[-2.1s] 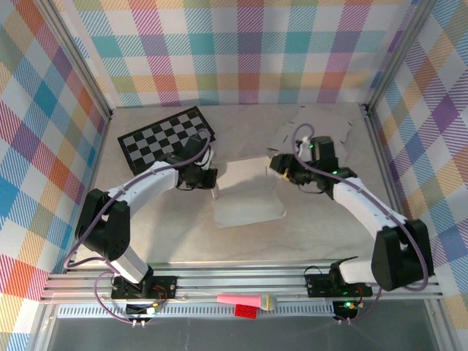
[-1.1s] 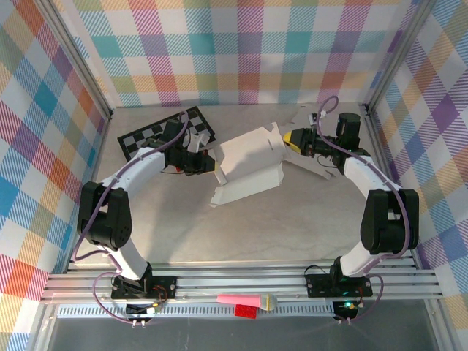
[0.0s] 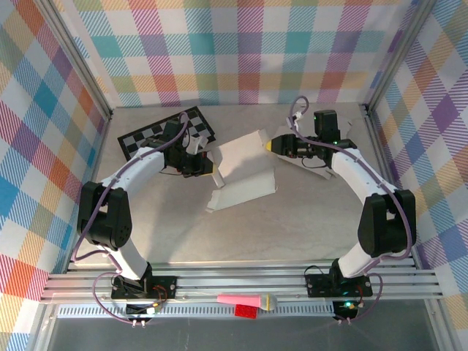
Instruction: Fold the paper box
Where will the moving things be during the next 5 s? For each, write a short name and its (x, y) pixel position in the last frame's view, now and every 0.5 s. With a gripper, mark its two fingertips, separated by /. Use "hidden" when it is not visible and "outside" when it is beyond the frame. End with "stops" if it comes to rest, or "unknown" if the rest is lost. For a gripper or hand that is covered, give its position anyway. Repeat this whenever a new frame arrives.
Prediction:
white paper box: (244, 170) (241, 175) (245, 180) (246, 189) (243, 198) (242, 198) (241, 198) (241, 198) (242, 199) (246, 199) (246, 197)
robot's left gripper: (214, 171)/(214, 171) (212, 173)/(212, 173) (214, 179)/(214, 179) (215, 185)/(215, 185) (211, 191)/(211, 191) (211, 191)/(211, 191) (212, 191)/(212, 191) (215, 189)/(215, 189) stops
robot's right gripper: (266, 147)/(270, 148) (261, 156)/(267, 155) (263, 163)/(267, 162) (268, 173)/(268, 172) (263, 184)/(265, 184) (260, 185)/(265, 184) (266, 182)/(267, 182) (269, 184)/(269, 184) (269, 183)/(273, 183) (266, 180)/(273, 180) (269, 181)/(270, 181)

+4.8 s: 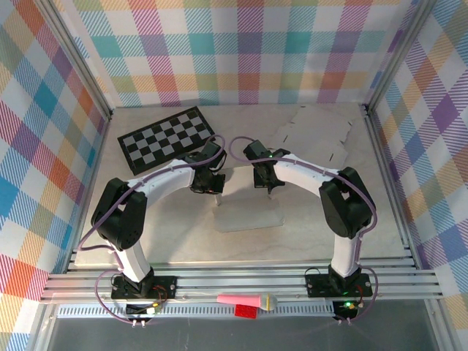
white paper box: (246, 198) (246, 196) (245, 192) (243, 194) (242, 193) (241, 192) stops
robot's left gripper: (216, 190)/(216, 190) (215, 189)/(220, 189) (217, 186)/(217, 186) (215, 185)/(215, 185) (207, 187)/(217, 186) (211, 182)/(219, 181) (213, 180)/(216, 180) (214, 179)/(214, 179) (210, 183)/(210, 183) stops

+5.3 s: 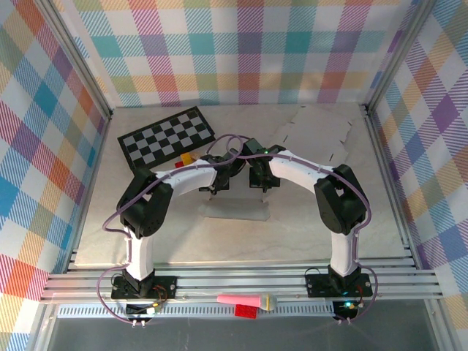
white paper box: (238, 191) (237, 192) (236, 190) (236, 190) (240, 187) (255, 186) (257, 189) (255, 190) stops
robot's left gripper: (209, 183)/(209, 183) (203, 176)/(216, 175) (203, 178)/(212, 179) (210, 179)/(210, 179) (202, 165)/(220, 162) (179, 155)/(192, 150) (194, 203)/(201, 200) (209, 201)/(216, 198) (212, 197)/(219, 194) (215, 191)/(222, 187) (218, 185)/(225, 182)
robot's right gripper: (263, 184)/(264, 184) (264, 185)/(265, 185) (264, 185)/(265, 185) (264, 185)/(264, 185) (268, 188)/(269, 188) (277, 203)/(277, 203) (266, 218)/(266, 219) (262, 218)/(262, 219) (257, 211)/(263, 223) (254, 185)/(265, 200) (230, 173)/(244, 177)

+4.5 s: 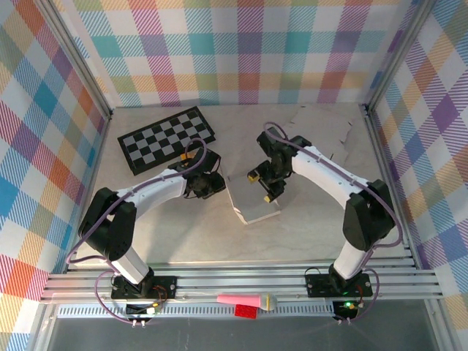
robot's left gripper: (215, 191)/(222, 187) (218, 185)/(225, 181) (219, 184)/(226, 180) (217, 182)/(227, 178) (201, 176)/(214, 172) (195, 183)/(209, 181) (200, 187)/(214, 187) (209, 177)/(223, 179) (216, 175)/(227, 176) (218, 174)/(226, 175) (221, 173)/(226, 174)
robot's right gripper: (253, 184)/(265, 197) (229, 173)/(243, 177) (226, 175)/(236, 177) (233, 171)/(233, 171) (252, 154)/(252, 154) (260, 159)/(260, 159) (265, 155)/(269, 165) (283, 141)/(299, 147) (285, 163)/(297, 160) (283, 164)/(291, 161) (283, 165)/(289, 163)

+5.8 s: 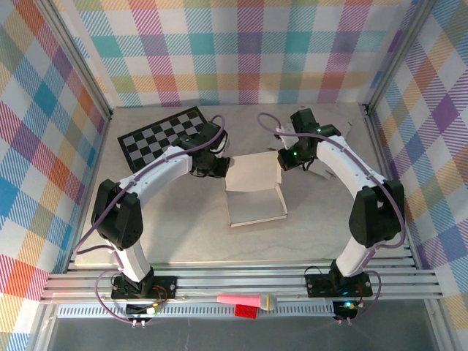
white paper box: (254, 190) (250, 184) (250, 175) (246, 178) (244, 183) (242, 186) (242, 189) (244, 189) (244, 197) (245, 205) (238, 217)
robot's left gripper: (222, 172)/(222, 173) (219, 165)/(219, 165) (220, 157)/(220, 157) (219, 158)/(219, 158) (218, 163)/(218, 163) (216, 176)/(216, 176) (215, 181)/(215, 181) (216, 182)/(216, 182) (218, 186)/(218, 186) (216, 193)/(217, 193) (210, 210)/(215, 210)
robot's right gripper: (282, 163)/(282, 163) (279, 161)/(279, 160) (275, 156)/(276, 156) (273, 161)/(273, 161) (271, 168)/(271, 168) (269, 180)/(269, 180) (265, 190)/(274, 190) (269, 175)/(285, 184) (268, 166)/(282, 182) (265, 192)/(278, 207) (260, 204)/(272, 217)

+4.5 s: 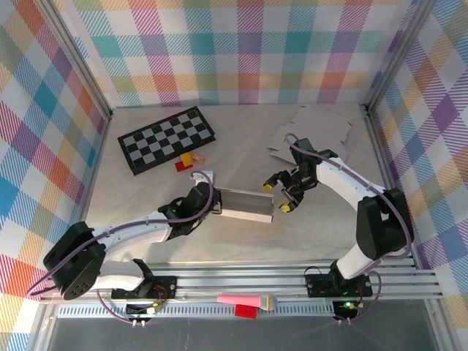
white paper box: (245, 205) (238, 217) (236, 217) (234, 218) (232, 218) (231, 217) (230, 217) (229, 216) (229, 213) stops
robot's left gripper: (216, 193)/(217, 193) (210, 210)/(215, 210) (202, 210)/(209, 209) (168, 173)/(179, 160) (197, 188)/(205, 180) (201, 191)/(209, 184) (204, 195)/(211, 188) (207, 192)/(211, 188) (204, 195)/(208, 191) (201, 207)/(206, 203) (202, 209)/(208, 205)
robot's right gripper: (265, 192)/(278, 207) (260, 204)/(272, 217) (261, 206)/(270, 215) (260, 207)/(268, 215) (257, 205)/(265, 214) (256, 205)/(264, 213) (254, 205)/(262, 213) (252, 205)/(259, 212) (252, 197)/(257, 202) (251, 194)/(256, 198) (255, 199)/(264, 203)

